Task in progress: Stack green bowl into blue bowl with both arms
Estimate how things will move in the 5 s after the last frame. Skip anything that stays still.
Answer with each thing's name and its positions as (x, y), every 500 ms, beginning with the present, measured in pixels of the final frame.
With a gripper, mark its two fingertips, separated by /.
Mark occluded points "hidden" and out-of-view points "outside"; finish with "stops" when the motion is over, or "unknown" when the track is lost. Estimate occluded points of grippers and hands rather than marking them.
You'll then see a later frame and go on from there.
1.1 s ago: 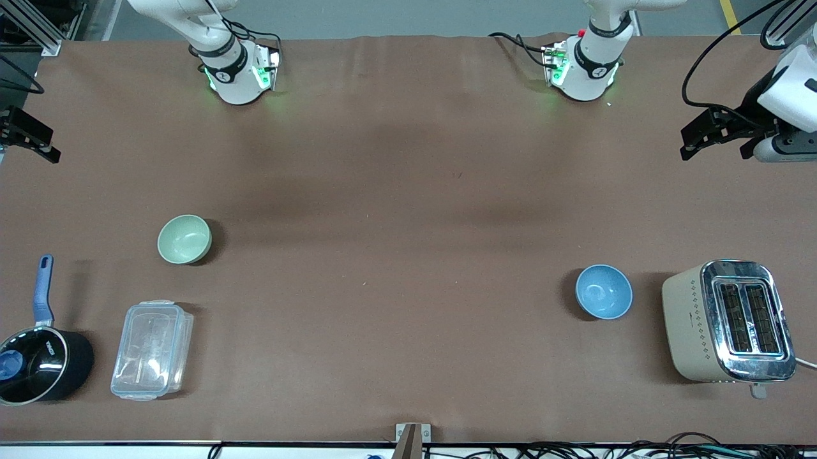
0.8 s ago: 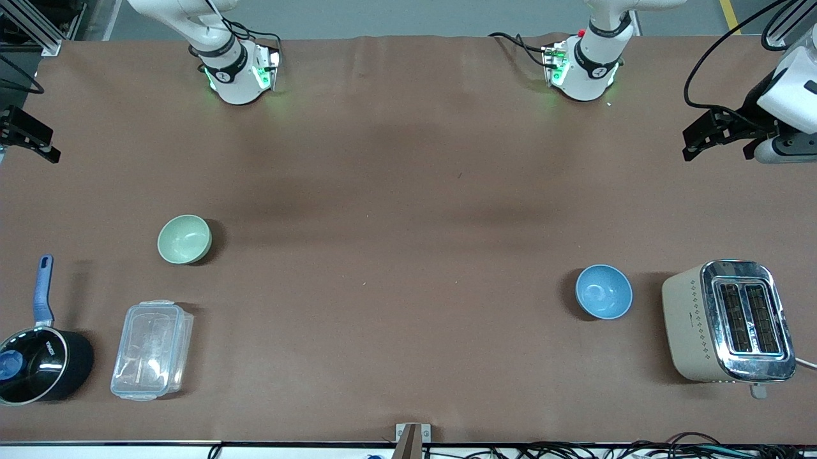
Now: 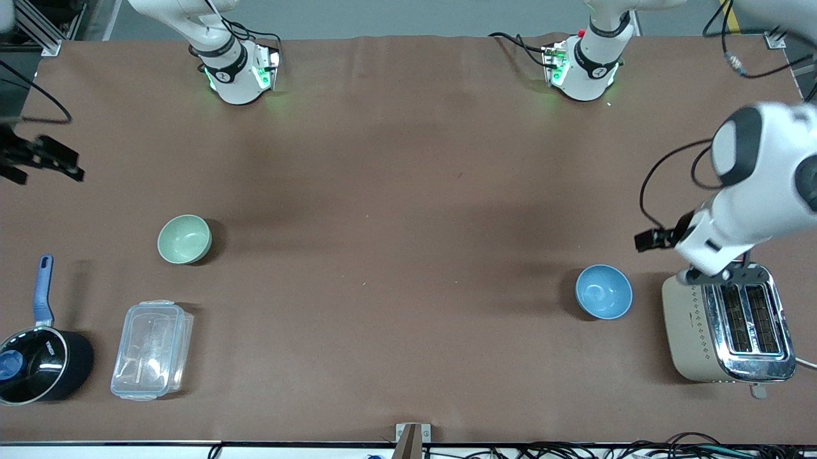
green bowl: (184, 240) (184, 240) (184, 240) (184, 240) (185, 239) (195, 235) (226, 234) (256, 234) (301, 230) (381, 222) (395, 232)
blue bowl: (604, 292) (604, 292) (602, 292) (574, 294) (469, 273) (400, 242) stops
robot's left gripper: (640, 250)/(684, 248) (617, 291)/(652, 286) (612, 294)/(629, 292) (606, 295)/(608, 295) (486, 266)/(488, 266) (421, 240)/(422, 240) (418, 253)/(441, 251) (498, 287)/(539, 277) (629, 270)/(680, 261) (674, 212)/(732, 207) (706, 169)/(763, 167)
robot's right gripper: (30, 182)/(82, 179) (107, 219)/(145, 219) (135, 236)/(169, 236) (148, 233)/(175, 234) (158, 233)/(174, 234) (168, 234)/(169, 234) (158, 239)/(159, 239) (209, 236)/(211, 236) (278, 227)/(279, 227) (363, 210)/(364, 211) (376, 219)/(377, 220)

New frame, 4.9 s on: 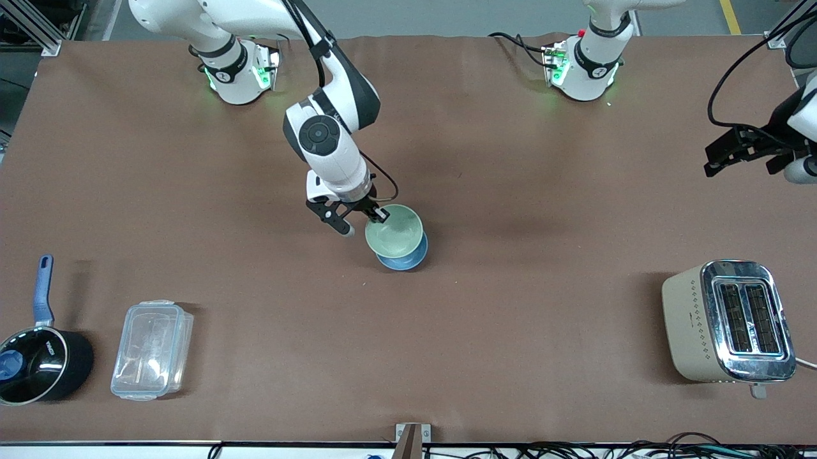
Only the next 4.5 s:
green bowl: (394, 231) (398, 242) stops
robot's left gripper: (709, 173)/(766, 171) (693, 160)/(748, 159) (691, 161)/(746, 160) (686, 161)/(741, 160) (675, 159)/(729, 160) stops
robot's right gripper: (375, 217)/(376, 218) (380, 229)/(382, 230) (382, 231)/(385, 233) (373, 226)/(390, 239) (318, 231)/(349, 249) (216, 220)/(257, 230) (101, 179)/(152, 184) (50, 170)/(106, 170) (49, 174)/(105, 173) (29, 186)/(87, 185)

